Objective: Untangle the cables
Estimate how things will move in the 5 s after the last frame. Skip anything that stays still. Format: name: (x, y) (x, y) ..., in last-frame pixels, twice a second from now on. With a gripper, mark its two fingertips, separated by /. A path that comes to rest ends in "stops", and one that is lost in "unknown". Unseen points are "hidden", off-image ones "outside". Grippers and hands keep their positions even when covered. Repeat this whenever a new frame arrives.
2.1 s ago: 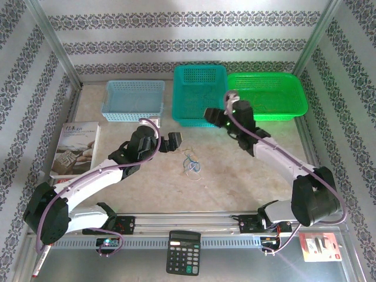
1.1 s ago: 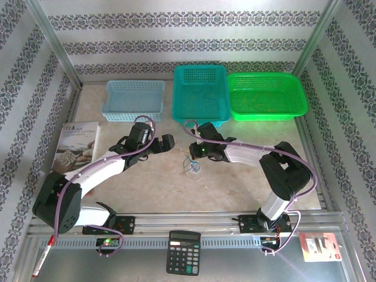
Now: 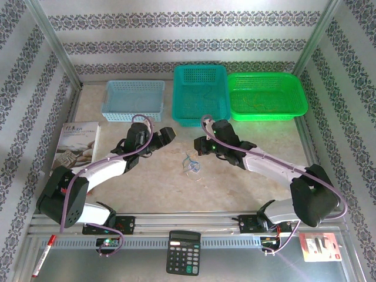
thin yellow cable: (187, 143) (188, 141) (189, 139) (192, 133) (195, 126) (199, 119) (240, 99) (245, 100) (249, 103) stops
robot's left gripper: (164, 138)/(174, 133) (172, 138)/(178, 134) (178, 134)/(180, 132) (180, 129)/(180, 129) (179, 121)/(179, 121) (175, 113)/(180, 112) (170, 121)/(182, 120) (166, 127)/(180, 125) (166, 130)/(180, 129) (163, 140)/(179, 138) (160, 141)/(177, 139)
robot's right gripper: (194, 143)/(194, 143) (194, 139)/(194, 139) (193, 138)/(193, 138) (191, 142)/(193, 141) (194, 141)/(194, 141) (206, 132)/(206, 132) (249, 88)/(249, 88) (254, 77)/(260, 82) (250, 82)/(256, 87) (220, 103)/(227, 106) (192, 148)/(201, 147)

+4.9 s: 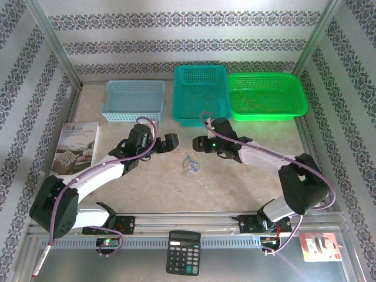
thin yellow cable: (192, 156) (192, 156) (193, 151) (193, 144) (192, 142) (192, 140) (193, 136) (197, 125) (196, 127) (212, 116) (233, 99)
robot's left gripper: (161, 141)/(177, 139) (160, 141)/(177, 138) (160, 141)/(177, 139) (162, 141)/(178, 139) (173, 137)/(182, 135) (181, 139)/(186, 137) (187, 138)/(187, 138) (192, 123)/(192, 123) (193, 124)/(193, 124) (186, 121)/(191, 120) (180, 127)/(191, 126)
robot's right gripper: (194, 143)/(203, 143) (194, 157)/(199, 156) (197, 150)/(197, 150) (199, 139)/(199, 139) (197, 137)/(197, 137) (196, 137)/(196, 137) (196, 136)/(196, 136) (195, 133)/(197, 133) (201, 132)/(201, 132) (218, 124)/(218, 124) (251, 89)/(251, 89)

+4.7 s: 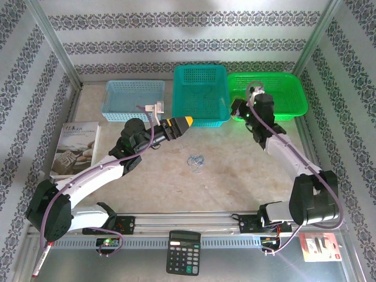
thin yellow cable: (226, 105) (239, 94) (243, 97) (246, 101) stops
thin white cable: (196, 162) (196, 162) (196, 162) (196, 162) (196, 162) (196, 162) (196, 162) (195, 160) (190, 153) (189, 143) (188, 135)
robot's left gripper: (184, 120)/(192, 119) (178, 129)/(190, 128) (176, 132)/(188, 131) (167, 139)/(183, 137) (167, 147)/(181, 147) (174, 142)/(184, 143) (178, 141)/(185, 142) (181, 141)/(181, 141) (181, 133)/(181, 133) (178, 125)/(178, 125) (177, 124)/(177, 124)
robot's right gripper: (234, 102)/(234, 102) (254, 84)/(260, 88) (250, 84)/(257, 89) (224, 99)/(232, 102) (205, 141)/(213, 141) (214, 148)/(223, 148) (213, 148)/(222, 149) (205, 151)/(214, 151) (194, 152)/(202, 151) (194, 156)/(203, 156) (203, 142)/(212, 143)

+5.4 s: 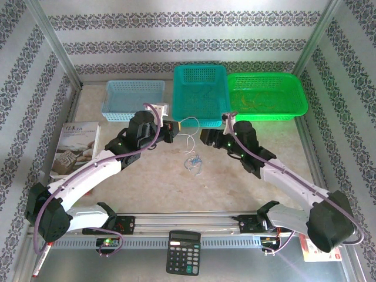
thin white cable: (189, 135) (188, 134) (189, 135) (190, 136) (190, 137) (194, 133) (197, 130) (200, 130) (198, 127) (197, 124) (197, 119)
robot's left gripper: (179, 124)/(179, 124) (181, 124)/(181, 124) (181, 125)/(181, 125) (181, 124)/(181, 124) (180, 126)/(180, 126) (176, 127)/(186, 129) (171, 129)/(183, 133) (196, 138)/(202, 143) (196, 135)/(203, 139) (199, 135)/(203, 137) (201, 134)/(201, 134)
robot's right gripper: (201, 132)/(210, 132) (192, 126)/(202, 126) (206, 129)/(215, 129) (193, 125)/(203, 125) (203, 127)/(203, 127) (202, 131)/(202, 131) (203, 125)/(203, 125) (204, 122)/(204, 122) (203, 122)/(203, 122) (200, 123)/(200, 123) (204, 118)/(208, 121)

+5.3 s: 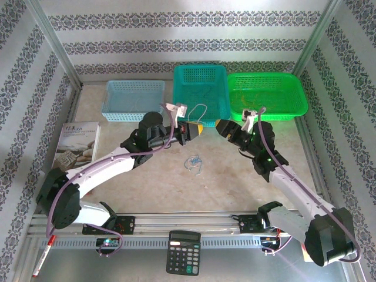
thin white cable: (197, 116) (200, 115) (200, 113) (204, 110) (187, 96) (151, 68) (136, 79) (122, 89) (128, 97) (129, 102) (129, 104)
robot's left gripper: (202, 127)/(202, 127) (206, 120)/(206, 120) (206, 120)/(206, 120) (206, 114)/(206, 114) (181, 76)/(181, 76) (156, 38)/(156, 38) (133, 37)/(133, 37) (132, 49)/(132, 49) (135, 87)/(135, 87) (125, 97)/(139, 90) (121, 94)/(136, 87)
robot's right gripper: (216, 122)/(222, 126) (206, 134)/(215, 132) (204, 132)/(213, 130) (203, 132)/(203, 132) (209, 133)/(210, 133) (204, 133)/(213, 133) (211, 132)/(220, 132) (216, 136)/(225, 136) (216, 138)/(225, 138) (210, 142)/(219, 142) (202, 152)/(212, 151)

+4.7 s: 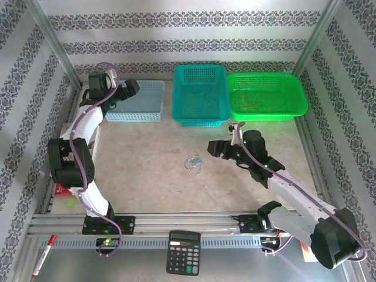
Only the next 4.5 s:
thin blue cable: (193, 163) (192, 162) (190, 160) (189, 159) (189, 154) (191, 147) (192, 143) stops
thin white cable: (194, 166) (193, 165) (191, 164) (190, 163) (190, 160) (191, 156) (192, 151) stops
robot's left gripper: (121, 93)/(137, 86) (129, 111)/(143, 103) (148, 141)/(162, 135) (150, 140)/(164, 134) (170, 145)/(182, 142) (175, 141)/(183, 142) (186, 148)/(191, 150) (191, 143)/(195, 144) (193, 143)/(196, 145) (196, 145)/(196, 145)
robot's right gripper: (207, 144)/(216, 143) (199, 158)/(209, 158) (195, 165)/(204, 165) (196, 154)/(196, 154) (197, 146)/(197, 146) (199, 138)/(199, 138) stops

